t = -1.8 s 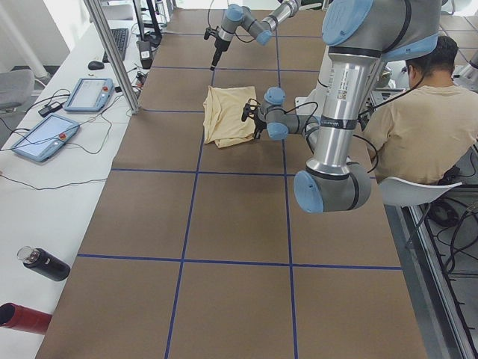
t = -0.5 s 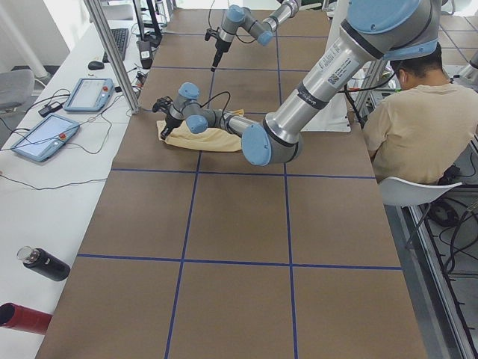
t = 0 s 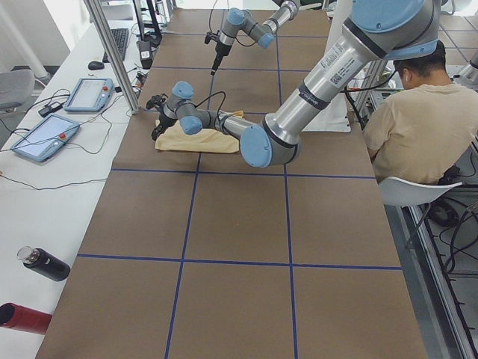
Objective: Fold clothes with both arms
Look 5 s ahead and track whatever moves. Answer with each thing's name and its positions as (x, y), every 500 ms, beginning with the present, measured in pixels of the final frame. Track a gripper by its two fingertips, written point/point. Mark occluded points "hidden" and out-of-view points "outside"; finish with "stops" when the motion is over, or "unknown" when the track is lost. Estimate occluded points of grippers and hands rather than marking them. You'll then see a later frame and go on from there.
pale yellow shirt: (199, 132) (199, 132) (199, 132) (199, 132) (199, 132) (199, 132) (199, 132) (199, 132) (204, 129) (211, 123) (218, 117)
robot's left gripper: (155, 139)/(162, 133) (163, 141)/(175, 131) (165, 141)/(177, 130) (166, 141)/(177, 130) stops
robot's right gripper: (213, 76)/(216, 68) (207, 95)/(213, 88) (214, 109)/(219, 104) (218, 112)/(221, 108) (219, 112)/(221, 109) (219, 112)/(221, 110) (220, 112)/(221, 111) (220, 111)/(220, 111) (230, 98)/(230, 98) (239, 94)/(240, 93) (234, 97)/(237, 90)

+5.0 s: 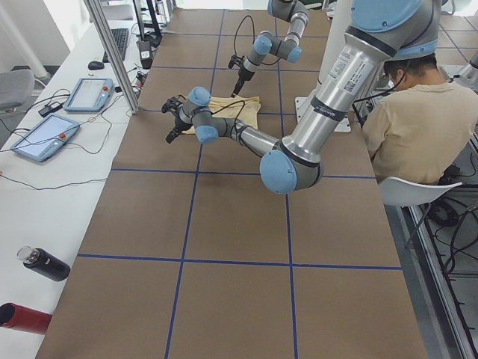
robot's left gripper: (169, 142)/(180, 131) (170, 142)/(181, 131) (170, 142)/(181, 131) (170, 142)/(181, 131) (170, 142)/(181, 131) (170, 142)/(181, 131) (171, 142)/(182, 132) (171, 141)/(182, 131) (197, 132)/(205, 117) (236, 136)/(241, 121) (250, 135)/(253, 122)
robot's right gripper: (233, 97)/(236, 90) (231, 103)/(233, 95) (229, 108)/(230, 102) (229, 108)/(229, 104) (226, 103)/(226, 103) (229, 93)/(229, 93) (230, 94)/(230, 89) (217, 94)/(220, 83) (225, 87)/(227, 79) (232, 83)/(234, 75) (233, 83)/(235, 75)

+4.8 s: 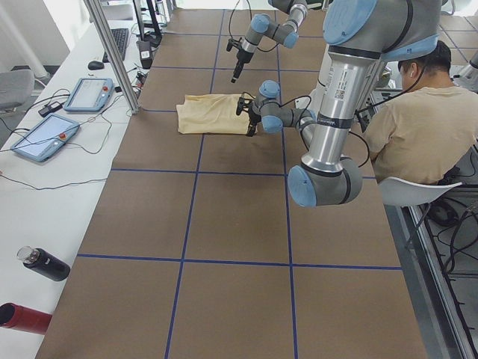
robot's left gripper: (247, 136)/(250, 122) (250, 134)/(252, 125) (251, 134)/(253, 124) (251, 134)/(253, 125) (251, 134)/(253, 125) (252, 133)/(253, 126) (255, 132)/(255, 129) stops
robot's right gripper: (233, 83)/(235, 75) (234, 84)/(236, 76) (234, 84)/(236, 76) (234, 84)/(236, 76) (234, 84)/(236, 76) (234, 84)/(236, 76) (234, 84)/(236, 76) (235, 85)/(237, 77) (241, 92)/(247, 86) (245, 101)/(252, 96) (247, 105)/(252, 100)

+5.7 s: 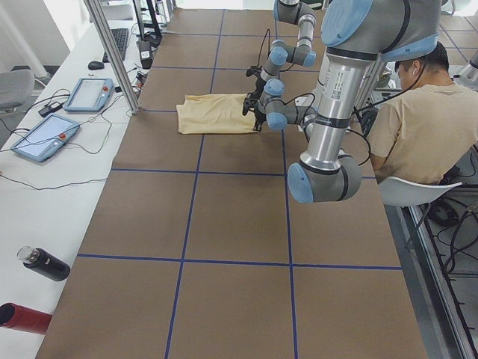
pale yellow shirt: (218, 114) (218, 114) (218, 114) (222, 112) (228, 111) (234, 110) (240, 110) (240, 110) (237, 111) stops
robot's left gripper: (255, 130)/(255, 130) (255, 130)/(255, 130) (255, 130)/(255, 129) (256, 123)/(256, 122) (270, 101)/(270, 101) (275, 100)/(275, 100) (254, 107)/(254, 107) (232, 110)/(232, 110) (219, 117)/(219, 117) (218, 119)/(218, 119) (216, 120)/(218, 117)
robot's right gripper: (249, 107)/(255, 102) (249, 109)/(254, 106) (250, 108)/(251, 107) (251, 101)/(251, 100) (270, 84)/(270, 84) (272, 80)/(272, 80) (247, 88)/(247, 88) (236, 89)/(237, 89) (232, 92)/(232, 91) (223, 95)/(224, 95) (215, 95)/(220, 90)

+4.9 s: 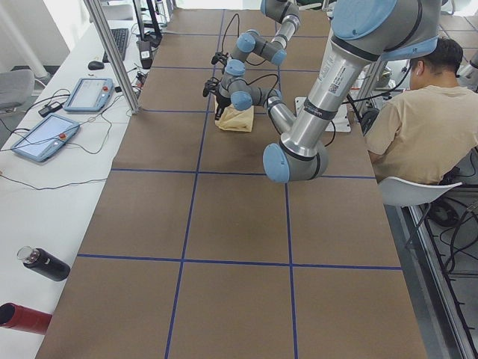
robot's left gripper: (217, 119)/(217, 118) (211, 122)/(217, 112) (209, 127)/(217, 115) (209, 127)/(217, 115) (209, 126)/(217, 115) (213, 132)/(222, 119) (205, 153)/(217, 139) (202, 205)/(211, 183) (210, 247)/(215, 221) (221, 262)/(224, 236) (226, 258)/(228, 232)
robot's right gripper: (216, 96)/(220, 92) (216, 94)/(222, 87) (221, 107)/(226, 97) (213, 102)/(217, 91) (204, 87)/(206, 75) (214, 57)/(214, 48) (221, 23)/(219, 14) (237, 5)/outside (249, 6)/outside stops

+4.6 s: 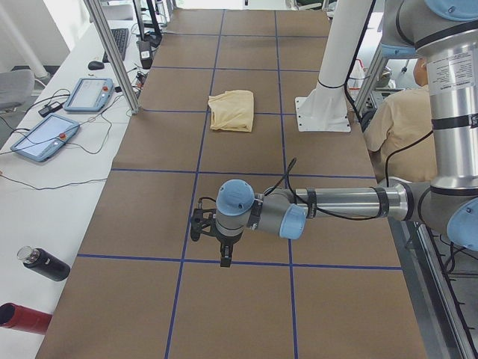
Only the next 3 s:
robot's left gripper: (224, 261)/(226, 234) (226, 259)/(229, 232) (232, 258)/(235, 231) (235, 264)/(238, 237) (234, 267)/(237, 240) stops

